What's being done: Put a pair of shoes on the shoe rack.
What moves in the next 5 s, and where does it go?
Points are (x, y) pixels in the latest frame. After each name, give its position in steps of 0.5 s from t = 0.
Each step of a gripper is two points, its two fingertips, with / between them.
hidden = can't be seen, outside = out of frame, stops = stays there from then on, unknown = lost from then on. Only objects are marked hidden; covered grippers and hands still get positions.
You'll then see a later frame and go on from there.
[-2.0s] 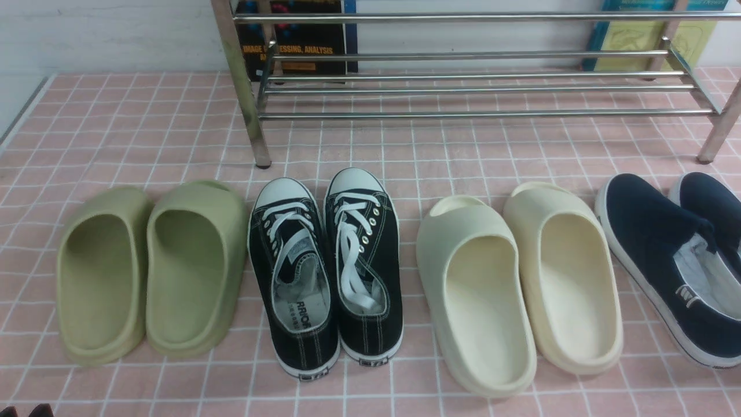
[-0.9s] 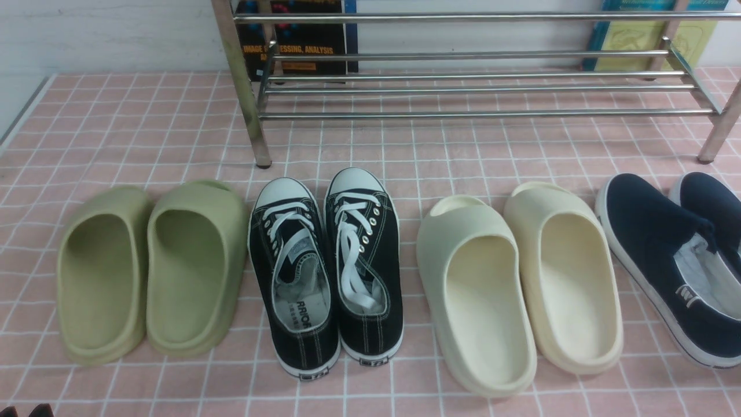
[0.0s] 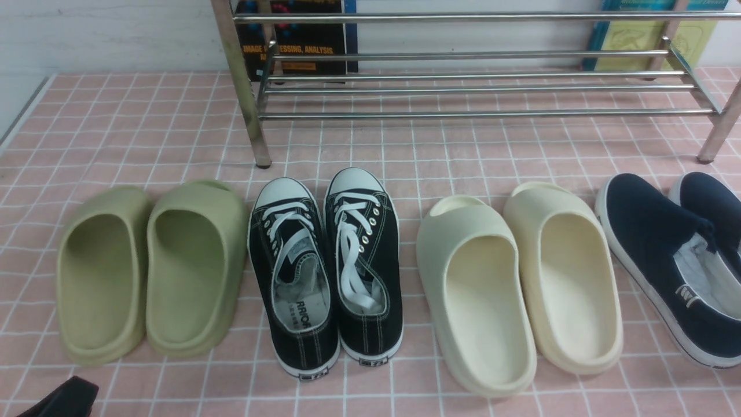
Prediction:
black lace-up sneaker: (294, 278) (294, 278) (294, 278) (294, 278) (293, 279) (287, 236) (295, 150) (323, 103) (330, 87) stops
robot's left gripper: (73, 401)/(77, 383) outside (4, 330)/(29, 333) (226, 294)/(293, 298) (291, 316)/(298, 316) (272, 210)/(274, 210) (284, 132)/(286, 132) (315, 91)/(316, 90) (327, 81)/(329, 80) (302, 71)/(329, 63) (256, 104)/(297, 104)

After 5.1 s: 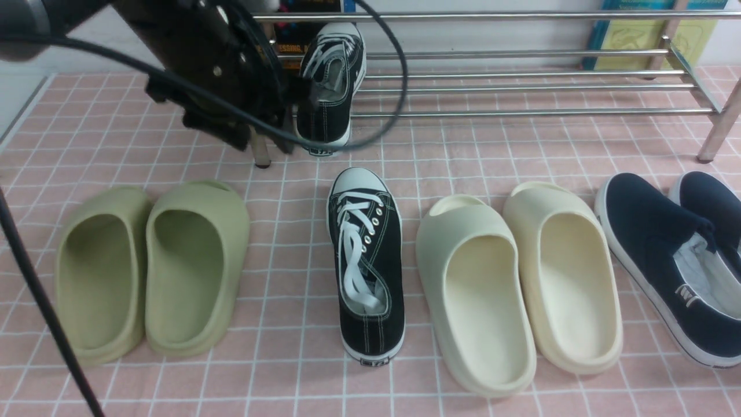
black lace-up sneaker: (366, 266) (366, 266) (365, 258) (406, 155) (407, 128) (399, 108) (393, 91) stops
robot's left gripper: (277, 142)/(318, 144) (346, 267)/(386, 268) (362, 280)/(364, 280) (395, 159)/(397, 159) (388, 109)/(389, 109) (399, 89)/(402, 89) (384, 68)/(412, 63) (376, 108)/(384, 109) (411, 134)/(411, 134) (403, 122)/(403, 122) (349, 122)/(351, 123)

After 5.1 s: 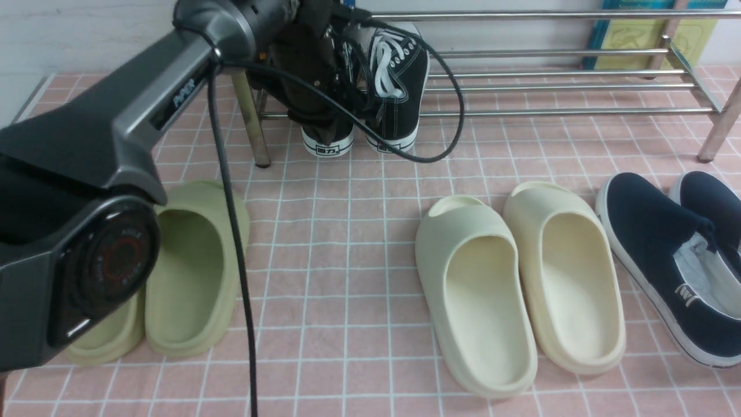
robot's left gripper: (351, 136)/(352, 136) (356, 126)/(358, 126) outside (26, 10)/(33, 10) outside outside outside (25, 413)/(26, 413) stops

